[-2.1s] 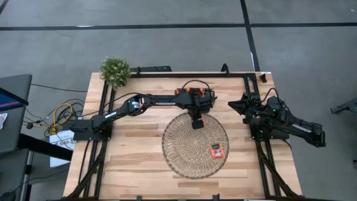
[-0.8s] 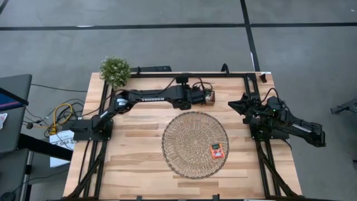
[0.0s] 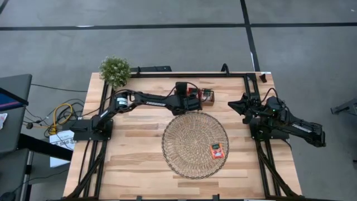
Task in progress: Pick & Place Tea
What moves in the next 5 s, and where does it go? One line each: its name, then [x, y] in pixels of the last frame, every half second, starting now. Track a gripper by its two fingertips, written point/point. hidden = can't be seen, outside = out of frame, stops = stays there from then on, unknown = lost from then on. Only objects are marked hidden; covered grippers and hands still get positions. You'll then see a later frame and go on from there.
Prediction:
robot's left gripper: [182, 89]/[182, 89] [183, 90]/[183, 90] [182, 90]/[182, 90] [182, 91]/[182, 91] [182, 90]/[181, 93] [181, 85]/[180, 89] [162, 91]/[166, 95] [148, 102]/[153, 105] [138, 107]/[141, 109] [133, 108]/[135, 110] [132, 107]/[135, 109]
robot's right gripper: [228, 104]/[228, 103] [228, 104]/[228, 103] [228, 104]/[228, 103] [228, 104]/[228, 103] [228, 104]/[228, 103] [228, 104]/[228, 103] [229, 112]/[229, 111] [229, 130]/[229, 130] [225, 143]/[225, 143] [214, 146]/[213, 143] [218, 147]/[217, 142]

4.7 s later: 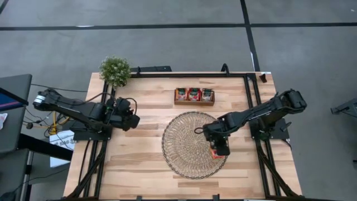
orange tea packet: [217, 151] [217, 151] [214, 149] [211, 148] [206, 146] [195, 139] [191, 134] [188, 134] stops
robot's left gripper: [131, 108]/[134, 110] [132, 107]/[135, 109] [134, 108]/[136, 110] [137, 108]/[139, 111] [143, 110]/[145, 112] [155, 110]/[157, 114] [176, 121]/[177, 131] [179, 121]/[180, 131] [188, 125]/[189, 135] [188, 125]/[189, 132] [187, 124]/[188, 129]
robot's right gripper: [217, 146]/[216, 143] [217, 148]/[217, 143] [217, 148]/[217, 145] [217, 146]/[217, 146] [209, 142]/[209, 142] [200, 135]/[200, 135] [196, 131]/[196, 131] [193, 131]/[193, 131] stops

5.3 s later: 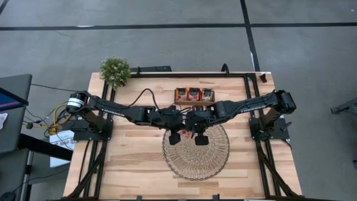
orange tea packet: [185, 133] [182, 128] [182, 115] [182, 103] [182, 92] stops
robot's left gripper: [187, 126]/[187, 126] [186, 123]/[186, 123] [183, 107]/[183, 107] [181, 87]/[181, 87] stops
robot's right gripper: [192, 129]/[192, 129] [194, 130]/[194, 129] [209, 129]/[209, 127] [221, 128]/[221, 128] stops

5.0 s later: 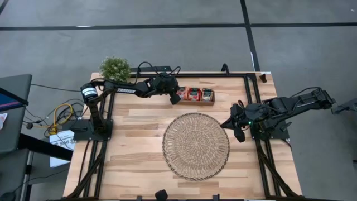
robot's left gripper: [180, 86]/[180, 88] [179, 83]/[180, 86] [183, 89]/[184, 92] [179, 90]/[181, 93] [153, 90]/[154, 93] [123, 90]/[125, 93] [132, 104]/[132, 107] [139, 107]/[139, 110] [139, 107]/[140, 110] stops
robot's right gripper: [221, 126]/[221, 126] [221, 126]/[221, 126] [221, 126]/[221, 126] [221, 126]/[221, 126] [233, 115]/[233, 115] [244, 109]/[244, 109] [235, 121]/[235, 121] [234, 121]/[234, 120] [229, 127]/[229, 127] [225, 126]/[225, 126] [224, 123]/[224, 123]

